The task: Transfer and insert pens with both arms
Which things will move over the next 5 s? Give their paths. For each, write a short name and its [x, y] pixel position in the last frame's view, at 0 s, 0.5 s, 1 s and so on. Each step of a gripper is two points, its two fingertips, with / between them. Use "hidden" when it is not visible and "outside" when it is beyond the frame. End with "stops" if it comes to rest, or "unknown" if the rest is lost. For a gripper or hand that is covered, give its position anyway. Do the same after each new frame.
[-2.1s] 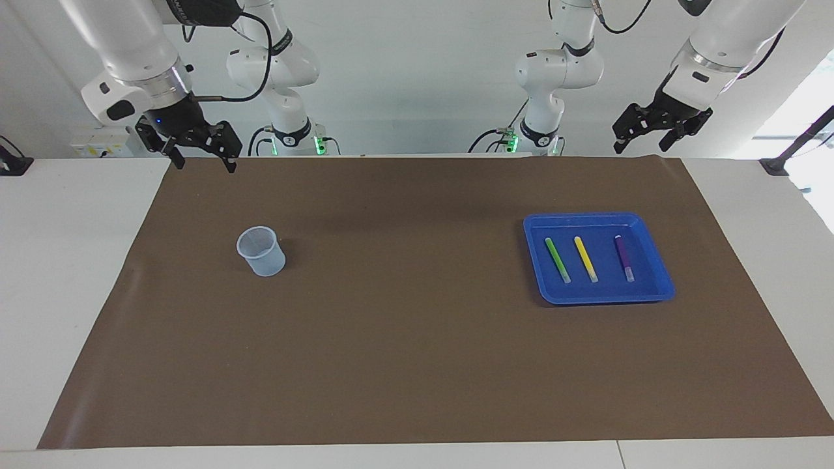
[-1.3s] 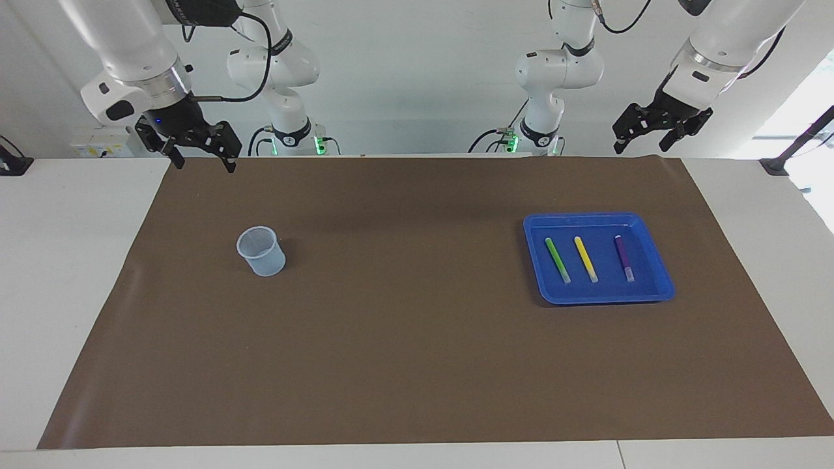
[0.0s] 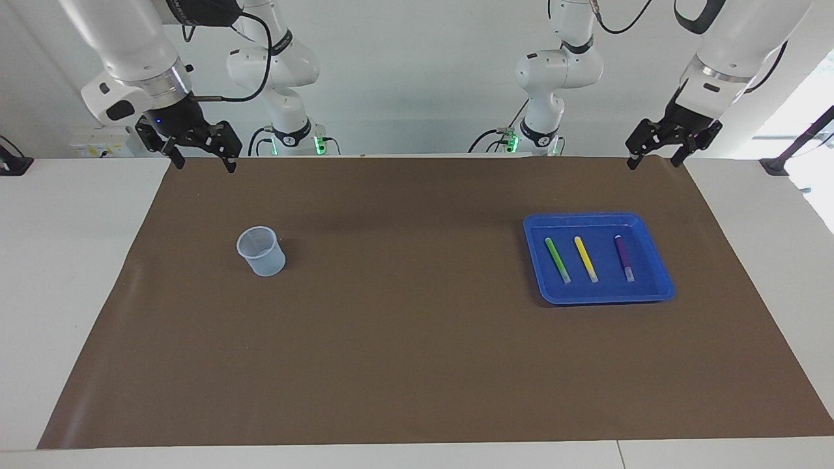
purple pen: [624, 258] [624, 258] [624, 258] [624, 258] [624, 258] [625, 258] [627, 259] [631, 255] [621, 236] [562, 216] [500, 197]
robot's left gripper: [634, 166]/[674, 163] [636, 214]/[674, 217] [624, 255]/[657, 260] [619, 263]/[648, 268] [617, 268]/[644, 273] [624, 271]/[635, 273] [627, 272]/[633, 273] [635, 268]/[641, 269] [626, 252]/[632, 251] [563, 229]/[566, 226] [511, 211]/[510, 205]
robot's right gripper: [183, 163]/[231, 167] [180, 163]/[228, 167] [180, 163]/[227, 167] [180, 163]/[227, 167] [181, 163]/[228, 167] [182, 163]/[230, 167] [182, 163]/[230, 167] [182, 163]/[230, 167] [190, 164]/[237, 166] [229, 163]/[271, 157] [270, 162]/[304, 146]

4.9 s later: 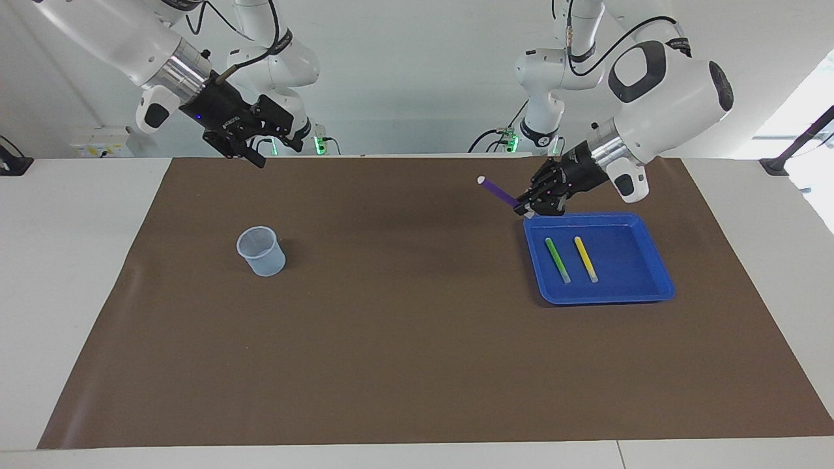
purple pen: [506, 197] [475, 198] [440, 184] [421, 180] [417, 178] [417, 178] [417, 179] [417, 179] [417, 177] [410, 181] [378, 200]
robot's left gripper: [521, 212]/[521, 206] [483, 208]/[481, 201] [450, 195]/[448, 189] [433, 192]/[431, 185] [430, 189]/[428, 183] [431, 190]/[428, 184] [429, 189]/[427, 183] [429, 189]/[427, 183] [429, 188]/[427, 182] [429, 190]/[425, 180] [442, 198]/[428, 165]
robot's right gripper: [264, 162]/[299, 147] [294, 154]/[321, 132] [341, 158]/[369, 138] [365, 177]/[400, 159] [387, 177]/[425, 158] [380, 179]/[419, 162] [387, 178]/[417, 165] [400, 174]/[412, 169] [404, 170]/[412, 166] [399, 172]/[408, 169] [362, 195]/[371, 192]

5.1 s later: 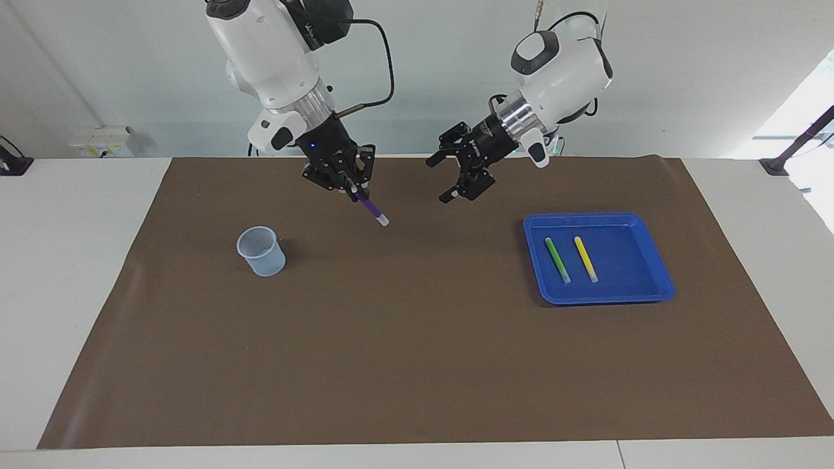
purple pen: [369, 206] [319, 219] [257, 233] [247, 242] [250, 247] [252, 250] stops
yellow pen: [586, 259] [586, 259] [586, 259] [586, 259] [586, 259] [586, 259] [587, 259] [589, 259] [594, 258] [604, 248] [579, 230]
robot's left gripper: [444, 200]/[432, 168] [484, 211]/[482, 185] [543, 219]/[550, 202] [571, 233]/[598, 226] [588, 261]/[620, 262] [587, 276]/[613, 278] [586, 275]/[608, 276] [593, 276]/[599, 276] [595, 276]/[601, 276] [611, 267]/[617, 267] [592, 250]/[597, 248]
robot's right gripper: [350, 200]/[359, 199] [282, 218]/[291, 217] [234, 221]/[243, 221] [231, 229]/[239, 229] [237, 237]/[246, 237] [240, 243]/[248, 242] [239, 244]/[247, 243] [240, 248]/[247, 247] [225, 248]/[254, 245] [202, 230]/[245, 230] [184, 195]/[231, 196]

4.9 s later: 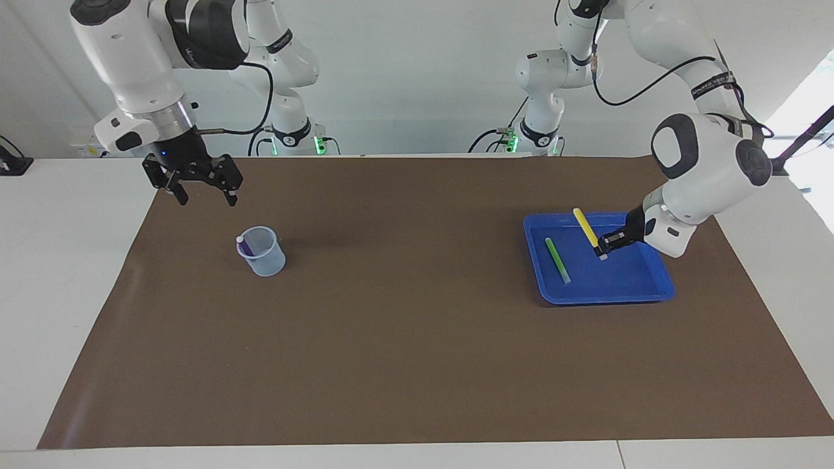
yellow pen: [590, 233] [530, 218] [511, 214] [460, 203] [425, 191] [422, 189] [420, 186] [418, 185] [413, 182] stops
robot's left gripper: [600, 254]/[605, 253] [545, 235]/[546, 230] [501, 225]/[500, 218] [455, 208]/[453, 202] [438, 201]/[435, 195] [434, 198]/[431, 192] [431, 196]/[428, 189] [430, 195]/[427, 189] [425, 192]/[422, 185] stops
robot's right gripper: [187, 201]/[233, 202] [179, 176]/[226, 177] [183, 172]/[229, 173] [177, 173]/[224, 175] [190, 165]/[238, 166] [262, 158]/[303, 146] [315, 155]/[355, 140] [347, 172]/[387, 157] [367, 168]/[408, 151] [365, 174]/[407, 159] [377, 174]/[412, 161]

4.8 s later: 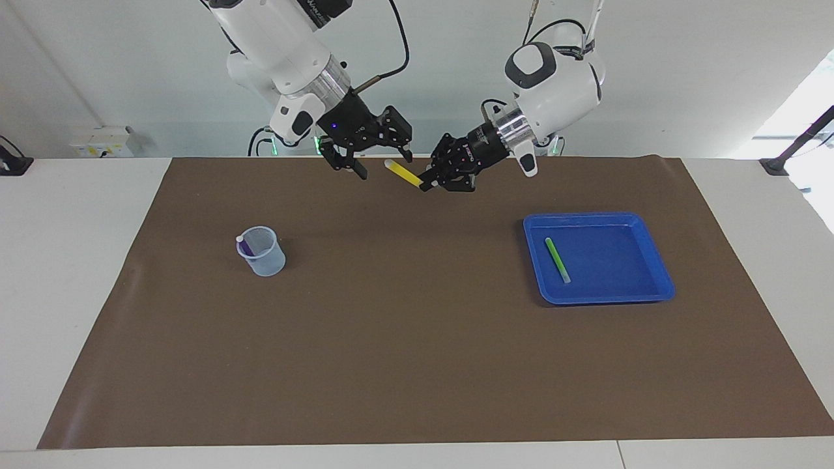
yellow pen: [409, 177] [410, 177] [405, 175] [369, 195] [309, 213] [260, 223] [258, 229] [262, 236] [264, 240] [265, 241] [259, 251]
robot's left gripper: [423, 187]/[420, 181] [423, 187]/[421, 182] [424, 189]/[420, 180] [437, 199]/[423, 165] [467, 215]/[456, 187] [517, 222]/[522, 201] [556, 238]/[584, 230] [565, 265]/[598, 263] [562, 272]/[591, 270] [555, 269]/[583, 268] [561, 269]/[573, 268]
robot's right gripper: [374, 173]/[412, 158] [395, 171]/[404, 168] [395, 172]/[403, 169] [363, 192]/[371, 190] [287, 214]/[296, 213] [237, 217]/[246, 216] [244, 221]/[252, 221] [251, 228]/[258, 228] [255, 236]/[262, 235] [255, 236]/[264, 235] [241, 235]/[272, 233]

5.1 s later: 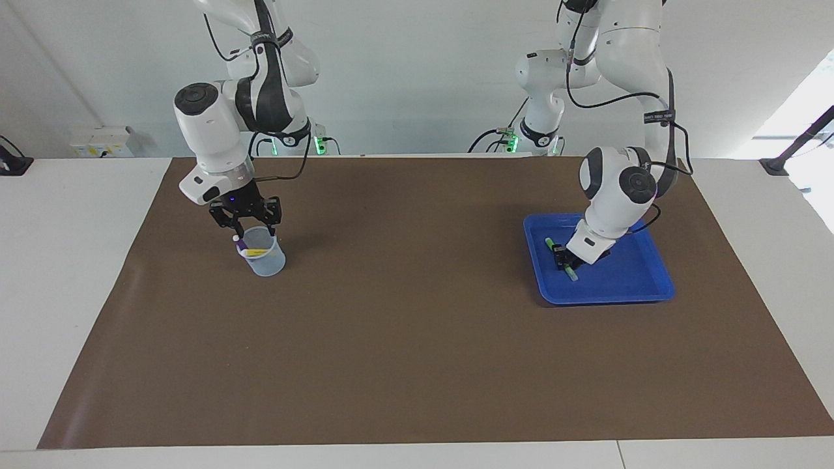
green pen: [562, 259] [566, 258] [575, 251] [556, 238] [539, 228] [490, 197] [441, 175] [412, 167] [409, 167] [408, 167] [399, 171]
robot's left gripper: [561, 269]/[573, 268] [565, 269]/[571, 268] [574, 263]/[581, 262] [571, 251]/[576, 250] [532, 234]/[534, 229] [499, 206]/[498, 199] [430, 182]/[429, 175] [414, 177]/[412, 171] stops
robot's right gripper: [240, 235]/[272, 233] [221, 223]/[263, 221] [190, 190]/[237, 189] [183, 183]/[232, 182] [185, 182]/[234, 181] [257, 178]/[299, 167] [341, 174]/[381, 158] [370, 169]/[410, 151] [373, 167]/[412, 150] [393, 165]/[403, 160] [392, 165]/[399, 162]

